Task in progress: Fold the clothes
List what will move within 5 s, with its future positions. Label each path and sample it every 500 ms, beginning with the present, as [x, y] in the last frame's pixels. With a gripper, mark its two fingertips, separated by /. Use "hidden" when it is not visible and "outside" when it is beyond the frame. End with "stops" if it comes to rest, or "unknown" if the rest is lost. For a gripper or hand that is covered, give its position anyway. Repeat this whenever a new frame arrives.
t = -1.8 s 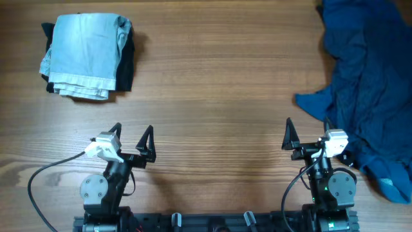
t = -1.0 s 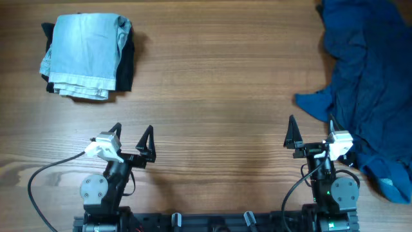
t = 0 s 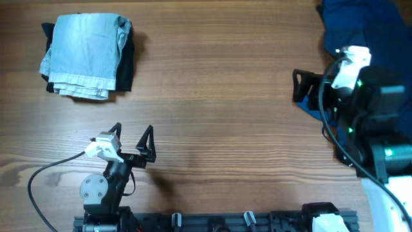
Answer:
navy blue shorts: [377, 97] [377, 97] [377, 97] [375, 95] [287, 82] [223, 75] [225, 81] [226, 87] [255, 110] [283, 134] [284, 137]
robot's left gripper: [120, 124]/[150, 126] [117, 109]/[147, 108] [128, 111]/[155, 108] [141, 100]/[142, 100] [154, 97]/[155, 97] [217, 116]/[222, 118] [203, 121]/[212, 123] [186, 101]/[192, 101] [161, 45]/[161, 45] [174, 80]/[187, 87] [220, 100]/[234, 109]
robot's right gripper: [296, 72]/[332, 75] [355, 106]/[376, 126] [354, 119]/[365, 130] [363, 108]/[364, 108] [288, 22]/[288, 22] [258, 15]/[259, 15] [257, 18]/[257, 18] [257, 25]/[257, 25] [307, 48]/[307, 48] [336, 95]/[336, 95] [322, 57]/[322, 57]

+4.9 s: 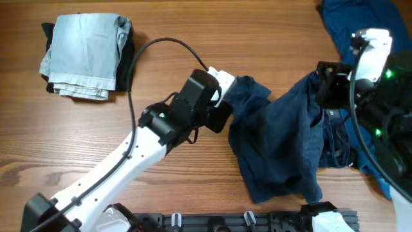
navy blue shorts: [283, 138] [286, 135] [288, 134] [288, 134] [288, 134] [288, 134] [288, 134] [286, 127] [282, 114] [259, 110] [257, 136]
robot's left gripper: [220, 101]/[232, 109] [223, 79]/[241, 87] [221, 79]/[221, 79] [149, 81]/[173, 81] [154, 87]/[178, 85] [160, 83]/[173, 82] [156, 76]/[180, 74] [155, 77]/[180, 75] [165, 71]/[171, 70] [177, 40]/[188, 41] [219, 57]/[222, 72]
robot's right gripper: [320, 63]/[320, 63] [329, 53]/[350, 58] [323, 53]/[344, 58] [285, 62]/[308, 65] [301, 64]/[320, 67] [303, 68]/[303, 68] [292, 19]/[316, 21] [290, 63]/[304, 66] [303, 16]/[303, 16] [282, 46]/[283, 45] [284, 74]/[284, 73]

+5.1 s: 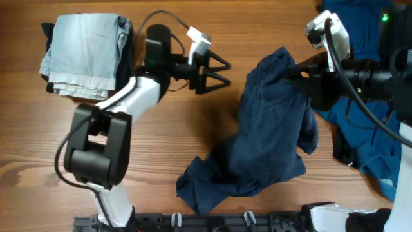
navy blue shorts: [257, 139] [257, 140] [254, 133] [237, 113] [225, 99] [234, 102] [243, 106] [245, 106] [237, 92] [217, 71] [207, 64]
robot's left gripper: [231, 67]/[230, 83] [260, 82]/[262, 102] [232, 62]/[232, 62] [170, 39]/[170, 39] [158, 37]/[158, 37] [190, 52]/[190, 52] [193, 63]/[202, 64] [192, 69]/[202, 70] [197, 66]/[197, 66] [158, 28]/[188, 32] [167, 71]/[181, 72]
robot's right gripper: [284, 74]/[284, 73] [281, 74]/[281, 74] [281, 64]/[282, 64] [257, 7]/[258, 6] [253, 9]/[254, 9] [271, 24]/[301, 28] [274, 30]/[305, 34] [274, 30]/[305, 33] [274, 30]/[305, 33] [274, 33]/[305, 35] [267, 88]/[292, 91]

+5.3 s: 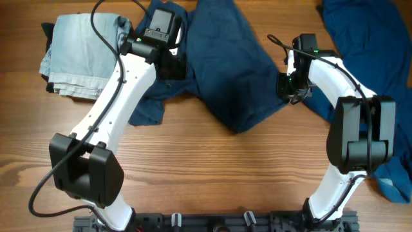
navy blue shorts: [207, 64] [212, 68] [210, 68] [212, 68] [214, 72] [214, 72] [225, 73] [236, 75] [235, 73] [232, 75] [231, 81]
robot's left gripper: [168, 69]/[181, 70] [164, 78]/[165, 78] [131, 80]/[157, 86] [180, 107]/[180, 107] [176, 84]/[204, 88] [159, 64]/[188, 61] [159, 64]/[188, 61] [156, 30]/[183, 34] [169, 39]/[169, 39] [154, 33]/[154, 33] [152, 77]/[152, 77]
robot's right gripper: [283, 94]/[286, 95] [291, 86]/[322, 94] [286, 80]/[316, 87] [286, 78]/[316, 85] [283, 81]/[283, 81] [246, 110]/[246, 110] [296, 70]/[296, 70] [247, 53]/[270, 56] [253, 59]/[273, 61] [210, 141]/[229, 137] [232, 116]/[245, 120]

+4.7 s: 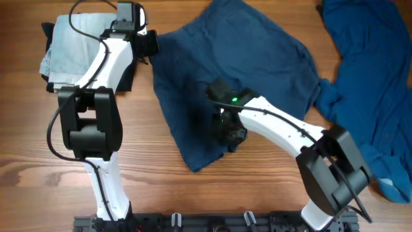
navy blue shorts: [232, 77] [230, 83] [229, 85] [230, 82] [231, 79] [232, 75] [226, 84] [221, 92] [217, 92] [214, 79] [212, 70]
robot's left gripper: [153, 46]/[153, 46] [149, 77]/[149, 77] [165, 84]/[166, 84] [167, 55]/[167, 55] [165, 46]/[165, 46] [165, 50]/[165, 50] [157, 71]/[157, 71] [145, 89]/[145, 89] [157, 93]/[157, 93] [135, 68]/[135, 68] [121, 60]/[147, 46]
robot's right gripper: [214, 134]/[231, 136] [247, 104]/[260, 108] [263, 76]/[272, 80] [270, 69]/[295, 81] [216, 163]/[241, 163] [219, 166]/[234, 168] [251, 156]/[251, 156] [287, 114]/[287, 114] [287, 87]/[287, 87] [274, 46]/[274, 46] [270, 48]/[297, 54]

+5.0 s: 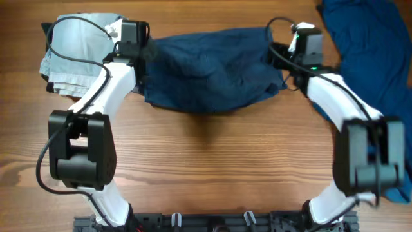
navy blue shorts: [212, 70] [213, 69] [213, 67] [214, 66] [214, 66] [216, 65] [223, 66] [229, 67] stops
robot's left gripper: [121, 60]/[147, 46] [144, 85]/[155, 81] [147, 84]/[153, 82] [147, 83]/[153, 82] [147, 83]/[153, 81] [147, 81]/[153, 79] [147, 83]/[152, 81] [156, 61]/[159, 60] [200, 77]/[200, 77] [188, 114]/[188, 114] [177, 86]/[185, 84]
robot's right gripper: [270, 48]/[297, 54] [267, 80]/[279, 85] [272, 43]/[272, 43] [286, 68]/[302, 72] [264, 70]/[275, 68] [255, 73]/[255, 73] [289, 83]/[309, 91] [292, 43]/[314, 48] [268, 77]/[268, 77] [269, 112]/[269, 112] [267, 73]/[284, 75]

